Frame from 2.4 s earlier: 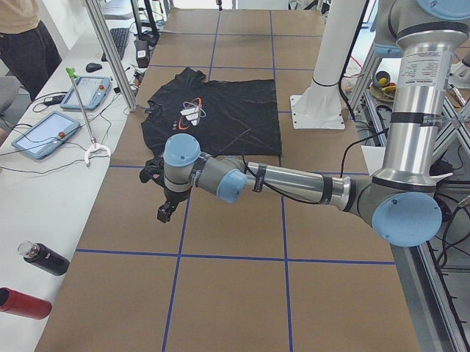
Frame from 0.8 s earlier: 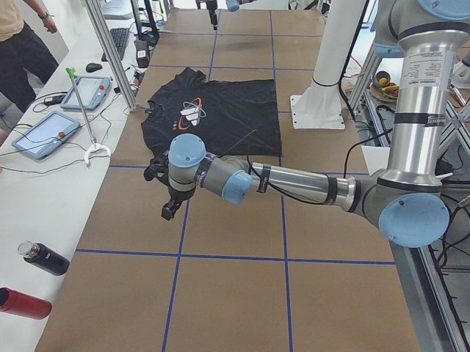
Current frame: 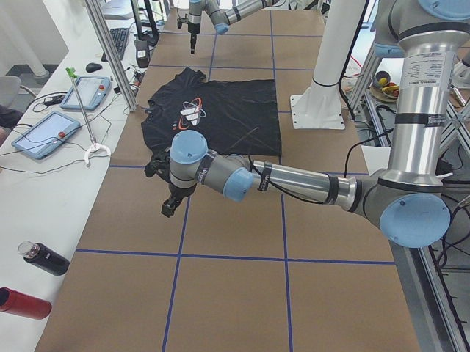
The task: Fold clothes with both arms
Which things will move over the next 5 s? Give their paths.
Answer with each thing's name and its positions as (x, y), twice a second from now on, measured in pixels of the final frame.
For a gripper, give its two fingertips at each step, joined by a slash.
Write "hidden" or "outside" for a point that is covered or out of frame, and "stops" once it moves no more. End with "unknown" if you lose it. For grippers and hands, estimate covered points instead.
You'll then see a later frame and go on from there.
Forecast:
robot's left gripper: (171, 212)/(187, 192) (173, 214)/(189, 193) (173, 211)/(189, 191) (173, 209)/(189, 189) (173, 208)/(189, 189) (173, 208)/(189, 189) (172, 207)/(189, 188) (172, 200)/(188, 181) (172, 199)/(188, 180) (170, 196)/(185, 176) (164, 174)/(177, 155)
robot's right gripper: (194, 54)/(195, 48) (191, 61)/(193, 56) (190, 66)/(192, 60) (187, 68)/(189, 63) (187, 70)/(188, 65) (188, 68)/(188, 68) (185, 66)/(185, 66) (184, 78)/(184, 78) (182, 91)/(183, 91) (181, 94)/(182, 94) (184, 92)/(187, 89)

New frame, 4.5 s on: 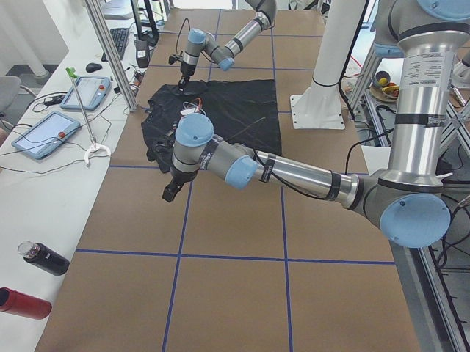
robot's left gripper: (171, 197)/(186, 177) (164, 176)/(178, 157) (156, 163)/(167, 146) (153, 169)/(161, 154) (157, 174)/(164, 161) (159, 173)/(164, 161) (160, 171)/(164, 161) (162, 172)/(165, 165) (162, 173)/(165, 166) (163, 170)/(164, 169) (164, 150)/(164, 150)
robot's right gripper: (182, 94)/(182, 94) (183, 93)/(186, 90) (201, 79)/(205, 77) (215, 66)/(218, 64) (217, 63)/(220, 62) stops

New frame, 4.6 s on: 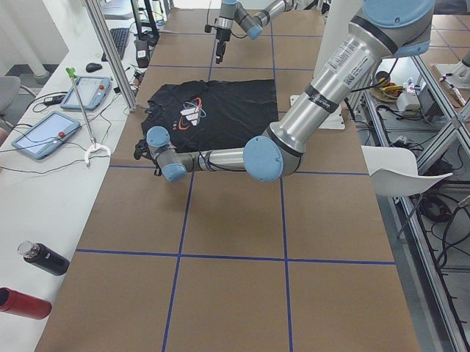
robot's left gripper: (163, 169)/(164, 168) (165, 145)/(165, 145) (169, 124)/(169, 124) (169, 119)/(169, 119) (170, 119)/(170, 118) (173, 117)/(174, 105) (188, 113)/(189, 95) (195, 118)/(196, 99) (194, 122)/(196, 104) (193, 125)/(194, 107) (193, 126)/(194, 108)
robot's right gripper: (218, 64)/(221, 62) (218, 64)/(221, 62) (218, 64)/(221, 62) (217, 66)/(220, 64) (217, 67)/(220, 65) (217, 67)/(220, 65) (218, 67)/(225, 66) (243, 72)/(252, 69) (265, 75)/(274, 72) (271, 79)/(278, 76) (272, 80)/(278, 77)

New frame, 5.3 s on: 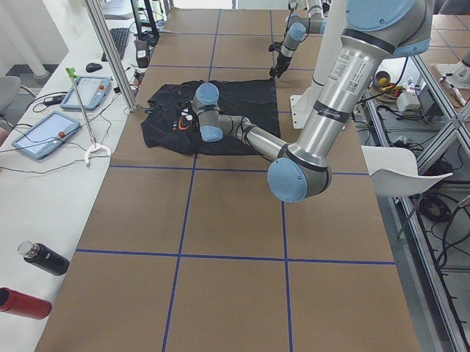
robot's left gripper: (193, 127)/(194, 109) (194, 128)/(194, 110) (193, 130)/(194, 112) (193, 130)/(194, 112) (200, 126)/(201, 108) (234, 127)/(233, 109) (262, 133)/(257, 116) (279, 141)/(272, 126) (287, 148)/(281, 136) (289, 151)/(284, 142) (288, 153)/(284, 144)
robot's right gripper: (272, 81)/(278, 78) (272, 81)/(278, 78) (272, 82)/(277, 79) (273, 81)/(274, 80) (273, 76)/(273, 76) (279, 75)/(279, 75) stops

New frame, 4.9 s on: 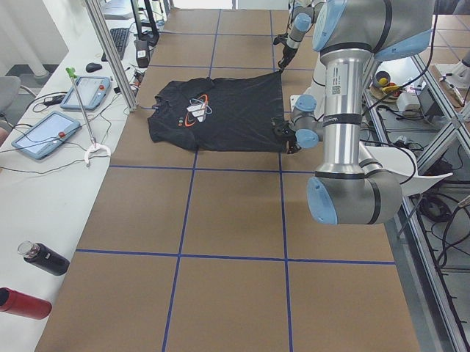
black printed T-shirt: (220, 114) (220, 114) (220, 114) (221, 112) (222, 111) (217, 111) (207, 113) (201, 114) (196, 114) stops
robot's left gripper: (288, 153)/(284, 144) (288, 153)/(284, 147) (287, 152)/(285, 148) (286, 146)/(286, 146) (292, 131)/(292, 131) (284, 112)/(284, 112) (239, 112)/(239, 111) (208, 120)/(208, 119) (196, 122)/(196, 122) (179, 135)/(179, 134) (171, 143)/(171, 142)
robot's right gripper: (281, 72)/(281, 72) (281, 72)/(281, 72) (281, 72)/(281, 72) (281, 72)/(281, 72) (283, 68)/(283, 68) (275, 59)/(275, 59) (242, 57)/(242, 57) (218, 50)/(218, 50) (205, 53)/(205, 53) (193, 63)/(194, 63) (188, 68)/(188, 68)

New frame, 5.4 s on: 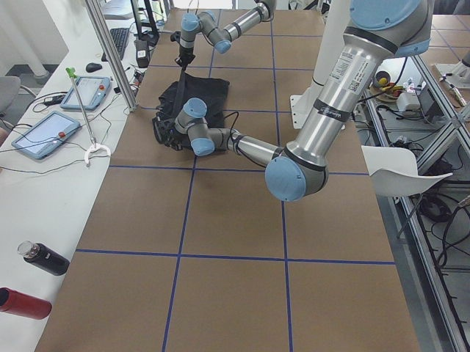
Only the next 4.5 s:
robot's left gripper: (169, 145)/(169, 145) (167, 148)/(167, 148) (166, 151)/(165, 150) (164, 155)/(159, 141) (165, 151)/(159, 134) (166, 147)/(160, 129) stops
robot's right gripper: (185, 70)/(185, 70) (181, 72)/(182, 72) (180, 75)/(181, 74) (183, 73)/(189, 71) (206, 75)/(213, 72) (219, 81)/(226, 79) (223, 83)/(228, 81) (226, 83)/(227, 82) (227, 81)/(228, 81) (240, 71)/(240, 71)

